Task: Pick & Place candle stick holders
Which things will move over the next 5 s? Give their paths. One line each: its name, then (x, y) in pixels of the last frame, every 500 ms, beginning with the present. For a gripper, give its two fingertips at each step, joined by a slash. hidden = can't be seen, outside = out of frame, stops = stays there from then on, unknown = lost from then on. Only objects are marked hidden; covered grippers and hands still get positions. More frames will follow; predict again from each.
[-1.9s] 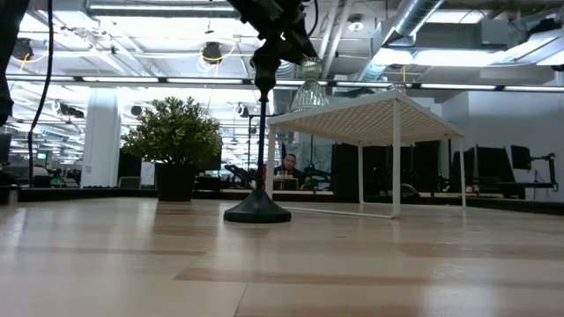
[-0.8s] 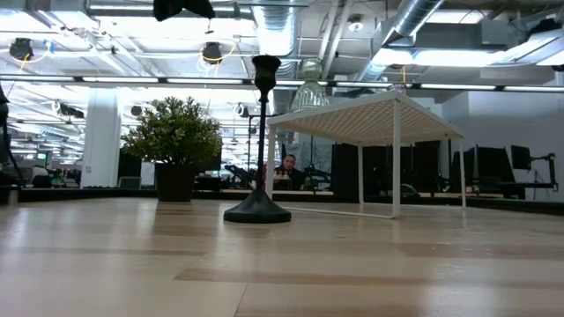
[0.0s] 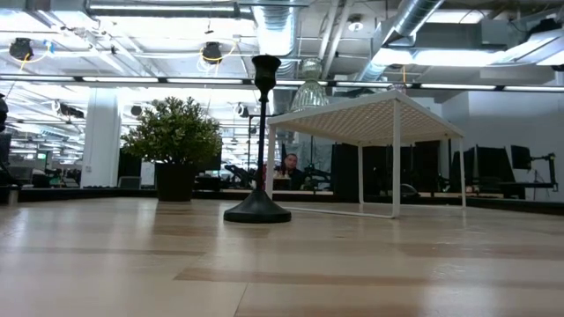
ribbed clear glass vase: (310, 87) (310, 87) (311, 87) (316, 84) (321, 84) (346, 57) (400, 53) (440, 75) (441, 91) (436, 98) (433, 101)
robot's right gripper: outside (311, 41)/(323, 49) (309, 51)/(319, 60) (315, 70)/(323, 78) (323, 71)/(324, 73) (355, 43)/(356, 44) (396, 25)/(397, 26) (445, 57)/(446, 57) (435, 71)/(436, 72) (429, 80)/(430, 81) (430, 82)/(431, 83)

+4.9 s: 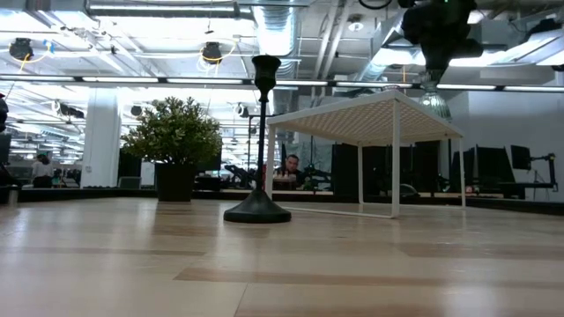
robot's right gripper: (431, 82)/(432, 82) (431, 84)/(432, 85) (428, 85)/(431, 86) (428, 86)/(431, 87) (424, 84)/(434, 88) (420, 53)/(432, 60) outside outside outside stops

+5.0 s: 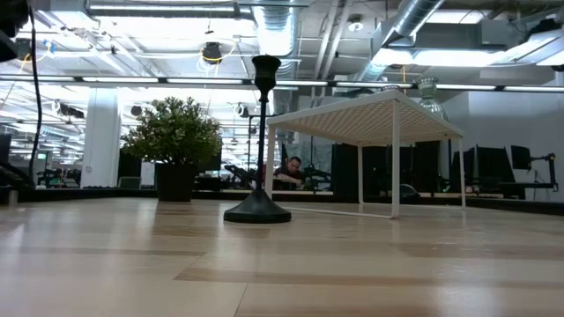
tall black candlestick holder: hidden hidden hidden (118, 11) (226, 6) (294, 17) (299, 38) (305, 47) (310, 53) stops
robot's left gripper: outside outside outside outside outside outside (302, 23)/(302, 22) (315, 37)/(315, 36) (318, 46)/(318, 46) (321, 51)/(322, 50) (320, 52)/(321, 51)

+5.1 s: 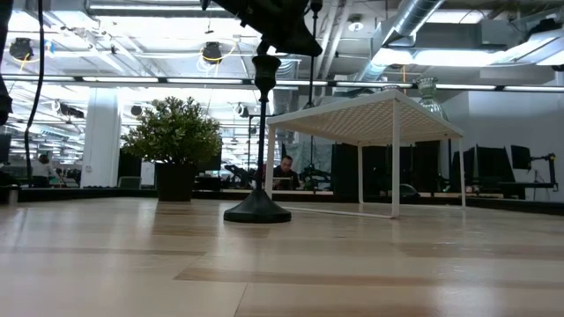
robot's left gripper: (320, 52)/(322, 51) (322, 49)/(326, 45) (314, 45)/(323, 37) (280, 36)/(288, 27) (205, 4)/outside outside outside outside outside (183, 73)/(175, 52) (219, 113)/(209, 93)

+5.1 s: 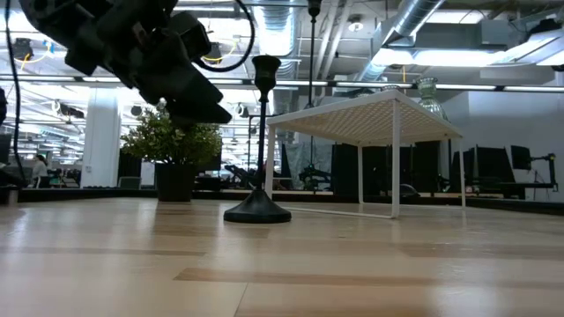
short black candlestick holder: (260, 142) (260, 142) (260, 142) (264, 143) (266, 122) (261, 62) (279, 36) (314, 38) (344, 43) (346, 51) (346, 55)
robot's left gripper: (227, 117)/(216, 97) (257, 137)/(250, 120) (266, 145)/(260, 129) (267, 136)/(266, 132) (268, 124)/(267, 123) (256, 28)/(256, 27) outside outside (348, 18)/(349, 18) (352, 38)/(353, 38) (351, 46)/(351, 46)

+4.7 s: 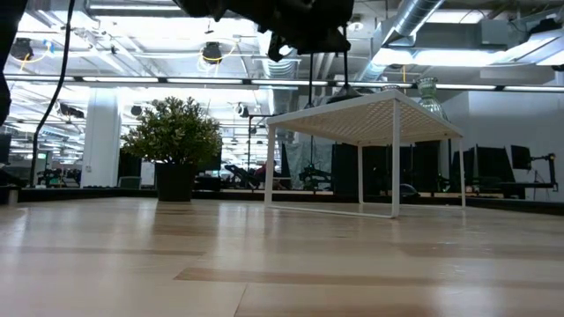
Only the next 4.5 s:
robot's left gripper: (349, 44)/(350, 44) (350, 48)/(351, 48) (351, 49)/(353, 48) (345, 57)/(351, 54) (341, 58)/(347, 55) (306, 12)/(311, 8) outside stops

